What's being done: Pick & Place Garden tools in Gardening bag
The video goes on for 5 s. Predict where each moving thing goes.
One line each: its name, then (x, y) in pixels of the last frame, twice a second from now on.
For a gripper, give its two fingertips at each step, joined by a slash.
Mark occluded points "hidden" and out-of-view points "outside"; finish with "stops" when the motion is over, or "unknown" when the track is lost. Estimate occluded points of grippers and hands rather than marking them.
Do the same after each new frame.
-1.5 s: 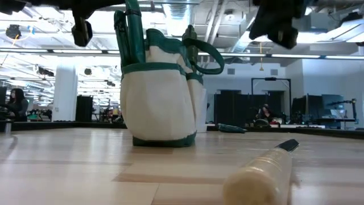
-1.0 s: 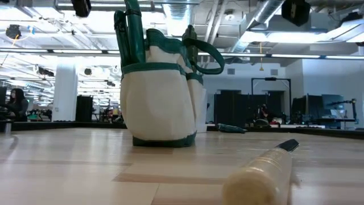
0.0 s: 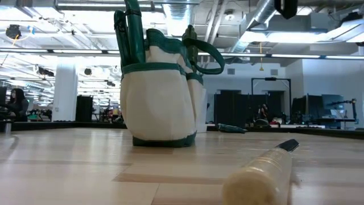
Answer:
robot's right gripper: outside (232, 11)/(232, 11) (224, 47)/(224, 47) (234, 91)/(234, 91) (236, 112)/(236, 112) (232, 108)/(232, 108) (222, 95)/(222, 95) (227, 120)/(227, 120) (230, 124)/(230, 124) (229, 125)/(229, 125) (239, 131)/(239, 131)

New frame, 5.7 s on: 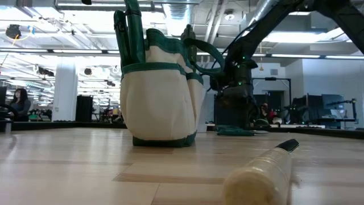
robot's right gripper: (242, 131)/(242, 131) (232, 117)/(232, 117) (238, 79)/(238, 79) (242, 53)/(242, 53) (254, 69)/(254, 69) (252, 60)/(252, 60) (254, 56)/(254, 56) (240, 71)/(240, 71) (237, 101)/(237, 101) (241, 124)/(237, 121) (242, 138)/(237, 134)

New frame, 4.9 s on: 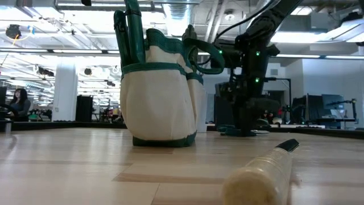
green-handled garden snips: (241, 131) (245, 132) (243, 111) (243, 57) hidden hidden hidden (161, 15) (156, 38) (156, 44) hidden
robot's right gripper: (242, 137)/(237, 133) (242, 137)/(239, 135) (232, 122)/(232, 122) (234, 53)/(234, 54) outside outside outside outside/(154, 2) (152, 34)/(154, 37) (153, 41)/(156, 47) (147, 18)/(153, 33)

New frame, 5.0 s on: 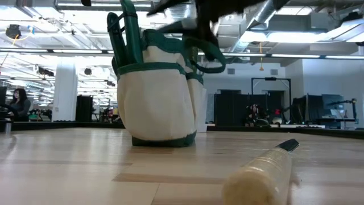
green pruners with black tie: (129, 55) (129, 55) (129, 55) (129, 55) (129, 55) (129, 55) (129, 55) (129, 55) (129, 56) (130, 62) (127, 68)
robot's left gripper: outside outside outside outside outside outside outside outside outside (183, 47)/(183, 47) (174, 96)/(174, 96)
robot's right gripper: (147, 18)/(153, 33) outside outside outside outside outside outside outside outside stops

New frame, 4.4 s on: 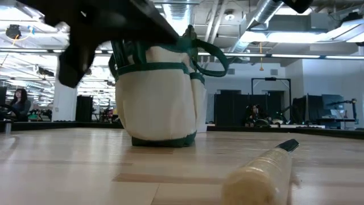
cream and green gardening bag: (160, 95) (159, 94) (158, 94) (160, 94) (161, 94) (161, 94) (161, 94) (175, 94) (182, 93) stops
green pruners with black tie: (130, 60) (128, 67) (125, 74) (128, 75) (129, 75) (129, 75) (129, 75) (133, 76) (135, 77) (135, 77) hidden
robot's left gripper: (180, 35)/(180, 35) (183, 87)/(183, 87) (148, 122)/(148, 122) (151, 97)/(151, 97) outside outside outside outside outside (179, 14)/(180, 14) (189, 105)/(189, 105)
robot's right gripper: outside outside outside (271, 0)/(271, 0) (225, 5)/(225, 5) (175, 45)/(175, 45) (183, 80)/(183, 80) (213, 82)/(213, 82) (212, 71)/(212, 71) (200, 74)/(200, 74) (200, 79)/(200, 79)

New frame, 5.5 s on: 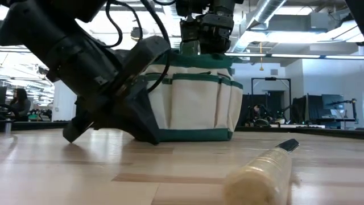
robot's left gripper: (163, 139)/(163, 139) (160, 142)/(160, 142) (142, 117)/(142, 117) (125, 120)/(125, 120) (124, 120)/(124, 120) (122, 115)/(122, 115) (128, 3)/(128, 3) outside outside outside outside
robot's right gripper: (205, 80)/(205, 80) (205, 80)/(205, 80) (205, 81)/(205, 81) (203, 68)/(203, 68) (198, 66)/(198, 66) (179, 57)/(179, 57) outside outside outside (337, 33)/(337, 33) (313, 58)/(313, 58)

